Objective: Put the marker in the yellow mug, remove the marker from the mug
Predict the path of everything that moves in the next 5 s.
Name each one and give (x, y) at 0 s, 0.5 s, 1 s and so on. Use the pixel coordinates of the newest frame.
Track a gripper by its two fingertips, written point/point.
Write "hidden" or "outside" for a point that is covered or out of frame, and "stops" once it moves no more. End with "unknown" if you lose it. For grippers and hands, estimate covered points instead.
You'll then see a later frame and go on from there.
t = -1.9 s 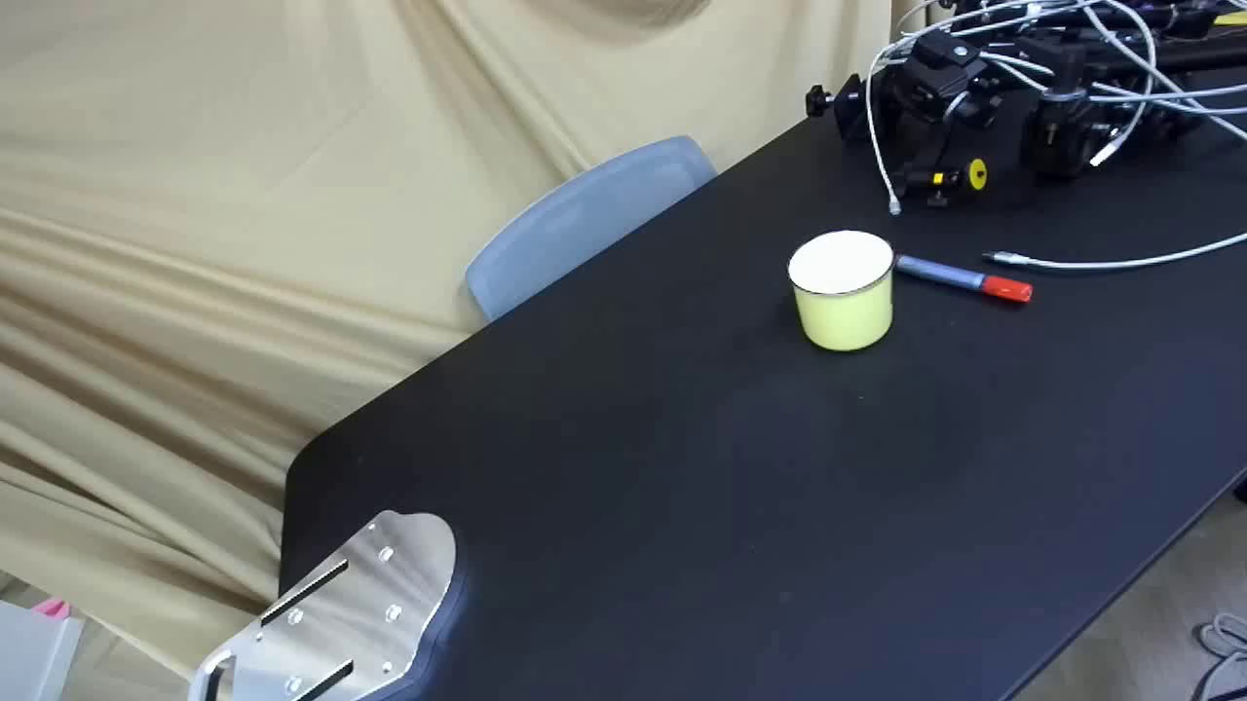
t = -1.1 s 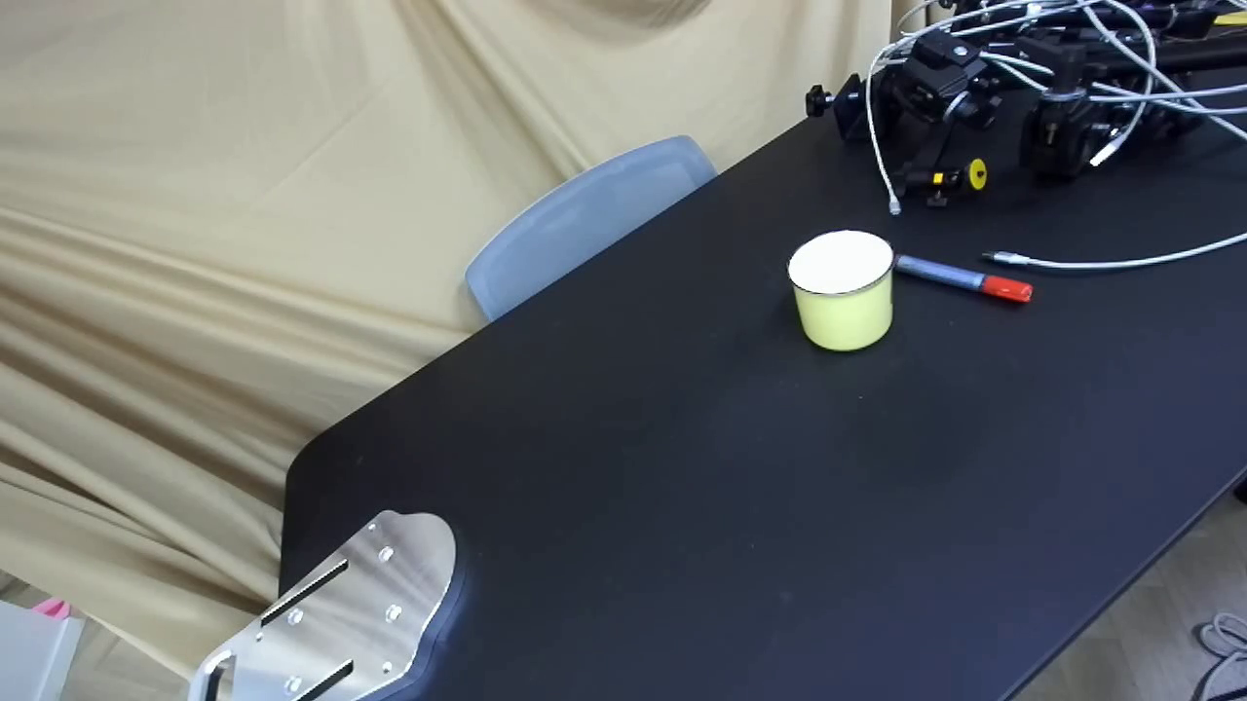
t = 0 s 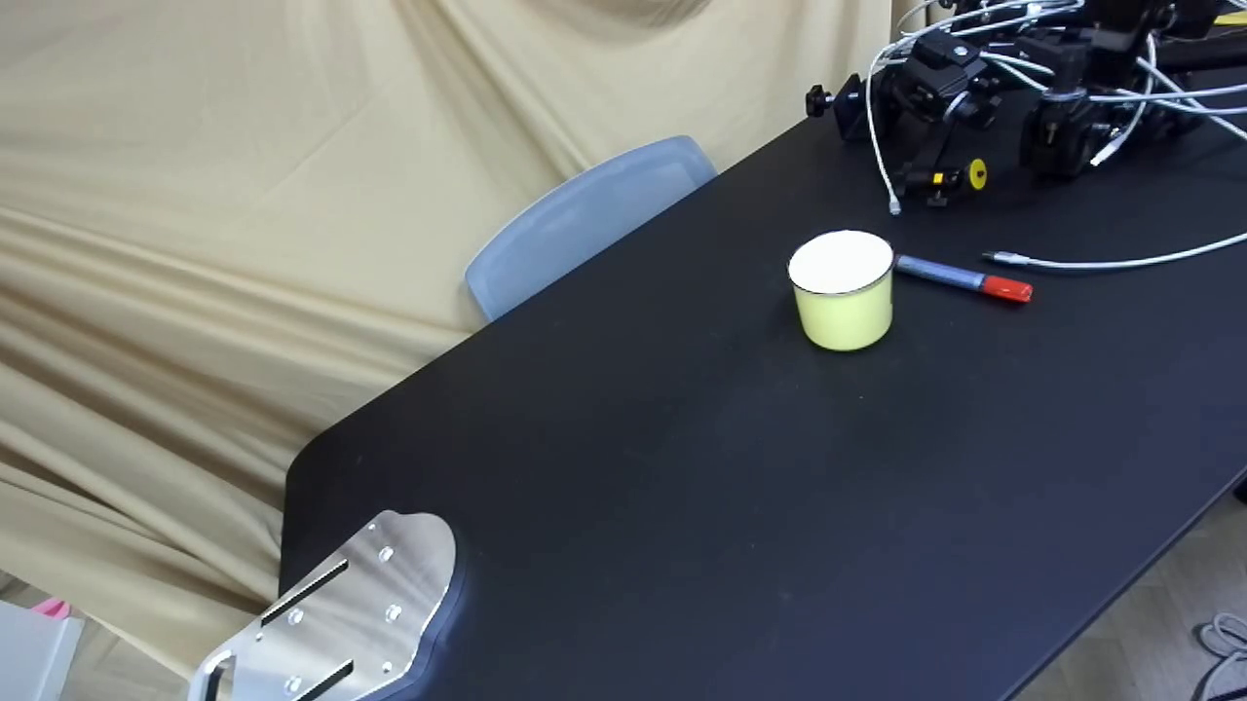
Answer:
marker with red cap: (963, 278) (963, 278) (963, 278) (963, 278) (963, 278) (963, 278) (963, 278) (965, 272) (968, 266) (981, 186) (962, 140)
black robot gripper: (1103, 84)/(1113, 47) (1066, 157)/(1079, 113) (1035, 175)/(1066, 138) (1035, 243)/(1049, 191) (998, 288)/(1013, 232) (969, 291)/(985, 238) (943, 302)/(966, 249) (943, 285)/(958, 250) (943, 269)/(950, 251) (956, 196)/(960, 180) (935, 155)/(940, 139)

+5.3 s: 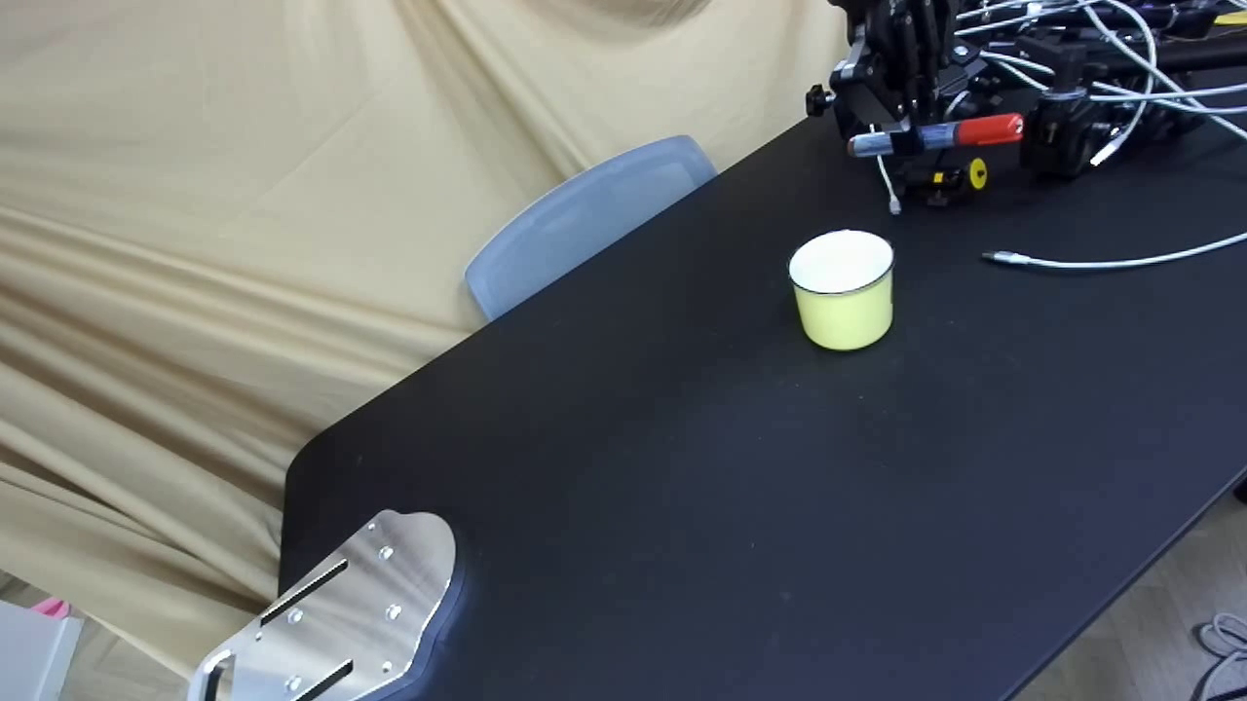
marker with red cap: (935, 136) (940, 171) (928, 196) (910, 210) (896, 221) (894, 240) (888, 245) (870, 262) (857, 276) stops
black robot gripper: (908, 152)/(914, 136) (909, 185)/(917, 170) (896, 209)/(908, 194) (878, 225)/(893, 210) (868, 239)/(884, 224) (868, 259)/(884, 242) (863, 262)/(879, 245) (849, 264)/(877, 242) (817, 256)/(864, 223) (782, 243)/(836, 193) (816, 258)/(850, 202)

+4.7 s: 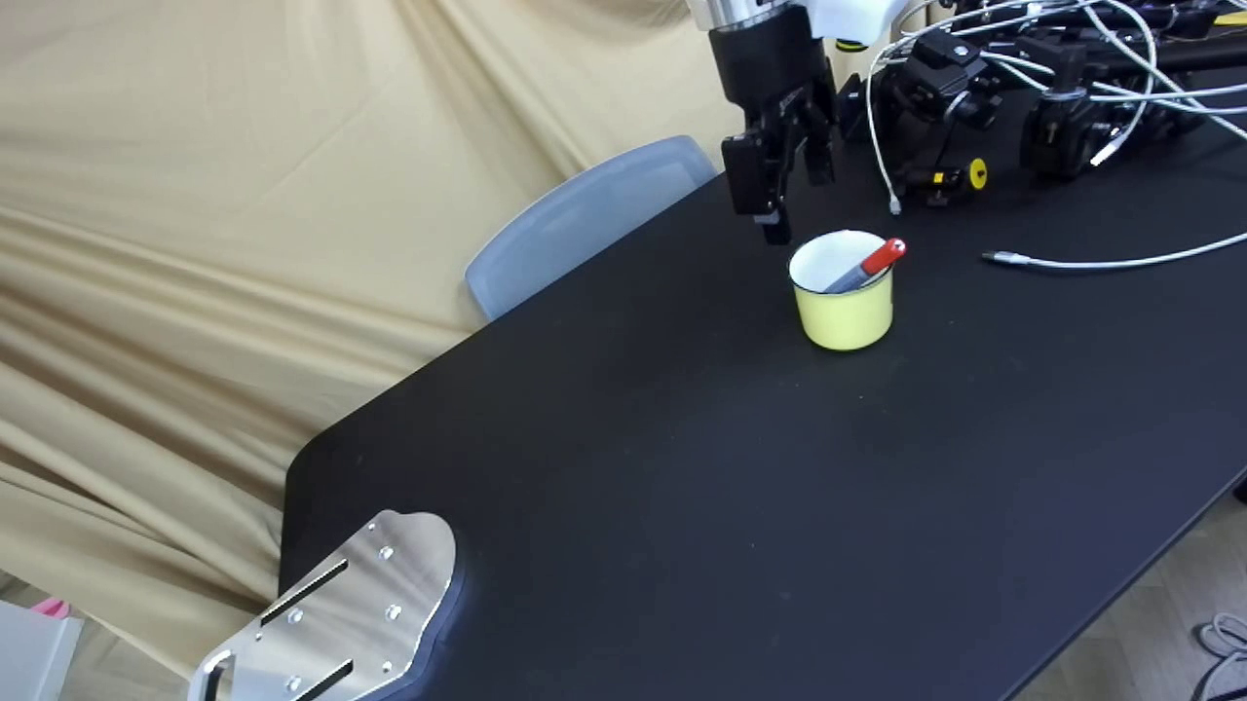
marker with red cap: (857, 276) (857, 276) (857, 276) (857, 276) (858, 272) (858, 261) (859, 249) (849, 251) (826, 268) (803, 285) (805, 323)
black robot gripper: (777, 241)/(824, 185) (850, 272)/(872, 216) (889, 270)/(904, 229) (903, 265)/(912, 238) (902, 255)/(907, 236) (901, 241)/(906, 223) (901, 227)/(905, 210) (891, 230)/(895, 212) (870, 250)/(875, 231) (850, 270)/(855, 251) (850, 317)/(855, 296)

